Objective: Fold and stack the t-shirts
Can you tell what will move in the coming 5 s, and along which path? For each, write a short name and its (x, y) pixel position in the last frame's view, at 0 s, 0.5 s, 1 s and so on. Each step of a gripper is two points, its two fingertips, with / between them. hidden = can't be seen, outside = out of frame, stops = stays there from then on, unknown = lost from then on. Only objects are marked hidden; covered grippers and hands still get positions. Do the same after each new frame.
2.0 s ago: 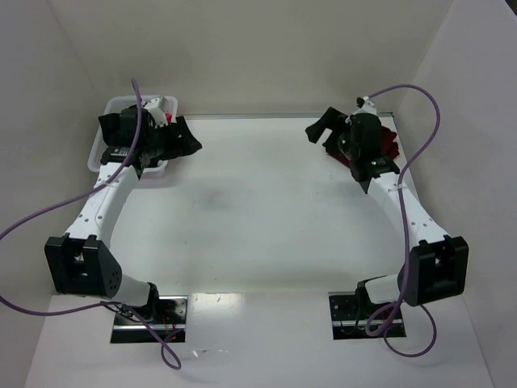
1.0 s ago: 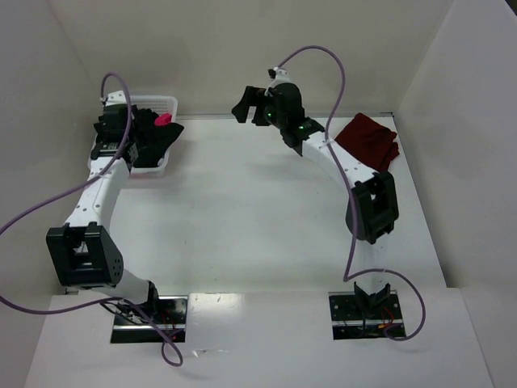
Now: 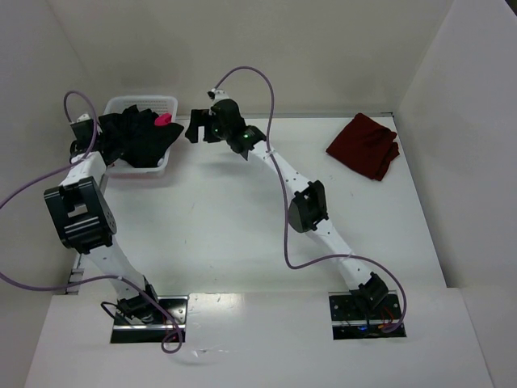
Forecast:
black t-shirt: (139, 137) (139, 137) (138, 136) (137, 136) (154, 110) (152, 104) (143, 101) (139, 134) stops
white t-shirt: (134, 154) (134, 154) (134, 154) (134, 154) (142, 138) (145, 135) (144, 133) (131, 151) stops
robot's left gripper: (110, 160)/(129, 145) (114, 156)/(131, 142) (122, 157)/(134, 146) (128, 148)/(128, 148) (133, 96)/(133, 96) (129, 89)/(129, 89) (112, 74)/(112, 74) (113, 123)/(125, 117) (107, 127)/(128, 115) (115, 133)/(129, 125) (118, 127)/(122, 125)
robot's right gripper: (185, 136)/(207, 134) (202, 124)/(227, 120) (240, 113)/(267, 110) (248, 126)/(275, 125) (268, 120)/(296, 120) (282, 131)/(310, 133) (277, 139)/(304, 140) (272, 147)/(298, 148) (271, 148)/(296, 150) stops

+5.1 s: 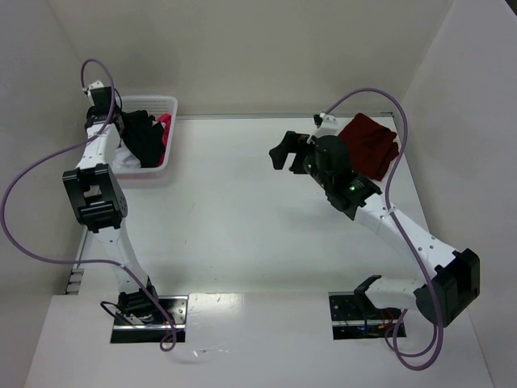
black t-shirt: (141, 137) (140, 123) (137, 99) (133, 125) (141, 137) (139, 130) (127, 101) (130, 89) (178, 121) (236, 192) (250, 209)
white t-shirt: (132, 153) (133, 146) (134, 134) (132, 147) (130, 151) (132, 150) (139, 143) (146, 142) stops
robot's left gripper: (117, 127)/(123, 124) (120, 122)/(120, 122) (105, 61)/(105, 61) (113, 103)/(115, 102) (112, 122)/(120, 117) (117, 117)/(117, 117) (95, 66)/(95, 66) (115, 44)/(115, 44) (207, 86)/(207, 86) (235, 180)/(258, 183) (207, 183)/(232, 181)
robot's right gripper: (271, 151)/(297, 152) (273, 153)/(299, 155) (278, 151)/(303, 153) (278, 154)/(303, 157) (277, 156)/(302, 158) (276, 155)/(301, 158) (276, 157)/(301, 160) (277, 156)/(302, 159) (314, 138)/(339, 145) (310, 160)/(334, 169) (280, 187)/(303, 193)

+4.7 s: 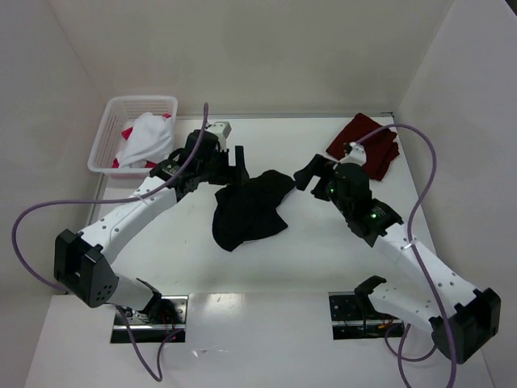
black t-shirt: (250, 209) (250, 209) (250, 209) (251, 207) (261, 197) (282, 199) (283, 200) (287, 198) (291, 196) stops
robot's left gripper: (223, 175)/(248, 176) (204, 180)/(228, 176) (212, 182)/(235, 179) (215, 183)/(238, 182) (216, 184)/(238, 183) (228, 194)/(249, 193) (247, 201)/(247, 201) (228, 149)/(240, 151) (239, 206)/(256, 209) (253, 213)/(260, 214) (253, 204)/(253, 204)
robot's right gripper: (296, 173)/(320, 182) (270, 190)/(291, 194) (260, 189)/(279, 193) (264, 191)/(267, 191) (279, 150)/(279, 150) (318, 151)/(318, 151) (319, 153)/(319, 153) (332, 125)/(332, 125) (327, 140)/(327, 140) (327, 146)/(327, 146) (327, 146)/(327, 146)

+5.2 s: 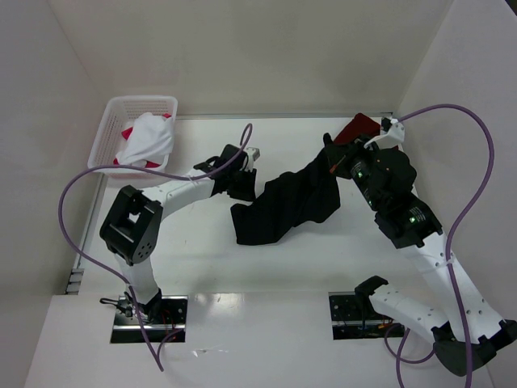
black t-shirt: (292, 198) (292, 199) (292, 200) (291, 201) (286, 189) (277, 169) (276, 179) (275, 183) (273, 186) stops
robot's left gripper: (250, 199)/(255, 200) (242, 218)/(253, 220) (246, 226)/(251, 227) (253, 232)/(253, 232) (224, 140)/(224, 140) (159, 131)/(159, 131) (181, 144)/(181, 144) (213, 178)/(213, 178) (202, 144)/(221, 136) (197, 174)/(218, 165) (193, 176)/(212, 168)
robot's right gripper: (327, 145)/(327, 145) (326, 145)/(326, 145) (325, 146)/(325, 146) (325, 146)/(325, 146) (336, 131)/(336, 131) (380, 108)/(380, 108) (387, 113)/(387, 113) (321, 159)/(321, 159) (330, 131)/(335, 134) (311, 141)/(331, 153) (301, 157)/(321, 169)

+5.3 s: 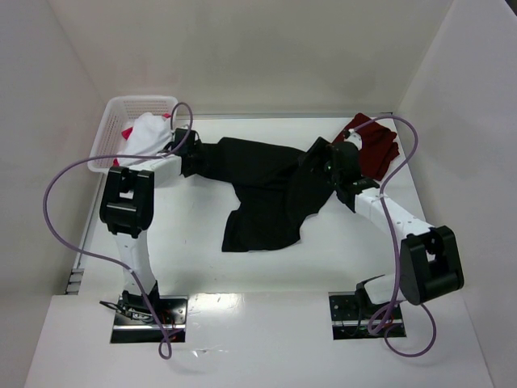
black t-shirt: (273, 188) (274, 188) (251, 192) (244, 199) (244, 201) (244, 202) (244, 201) (247, 197) (256, 194) (262, 198) (262, 199)
robot's left gripper: (196, 171)/(209, 165) (201, 158)/(201, 158) (189, 138)/(189, 138) (199, 151)/(199, 151) (190, 163)/(212, 154) (187, 174)/(209, 165) (187, 175)/(209, 166) (184, 198)/(206, 187) (187, 209)/(208, 197) (193, 208)/(206, 200) (195, 208)/(201, 204)
robot's right gripper: (301, 158)/(321, 169) (301, 159)/(320, 170) (301, 162)/(320, 171) (289, 177)/(309, 184) (261, 223)/(283, 225) (259, 252)/(281, 252) (260, 250)/(269, 250) (272, 228)/(272, 228) (292, 228)/(292, 228) (295, 225)/(295, 225) (294, 224)/(294, 224)

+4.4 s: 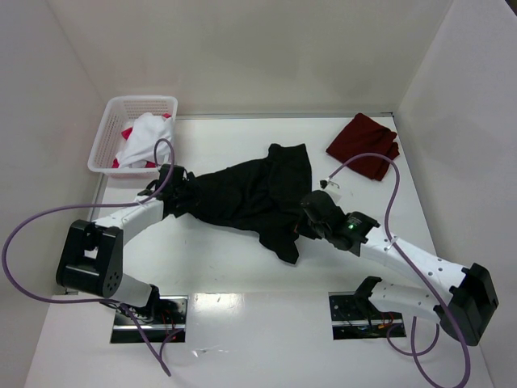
black t-shirt: (262, 198) (262, 199) (263, 199) (261, 196) (257, 191) (250, 178) (256, 193) (295, 227) (332, 244) (332, 239) (333, 239)
robot's left gripper: (190, 208)/(207, 198) (198, 209)/(199, 208) (189, 213)/(201, 204) (192, 216)/(193, 215) (190, 195)/(190, 195) (166, 154)/(166, 154) (123, 159)/(123, 159) (157, 143)/(157, 143) (209, 176)/(226, 178) (272, 237)/(285, 247) (292, 256)/(305, 268)
robot's right gripper: (295, 225)/(295, 225) (295, 225)/(295, 225) (294, 223)/(294, 223) (292, 222)/(292, 222) (291, 203)/(291, 203) (310, 150)/(310, 150) (344, 149)/(344, 149) (355, 142)/(355, 142) (328, 162)/(328, 162) (344, 151)/(344, 151) (352, 149)/(352, 149)

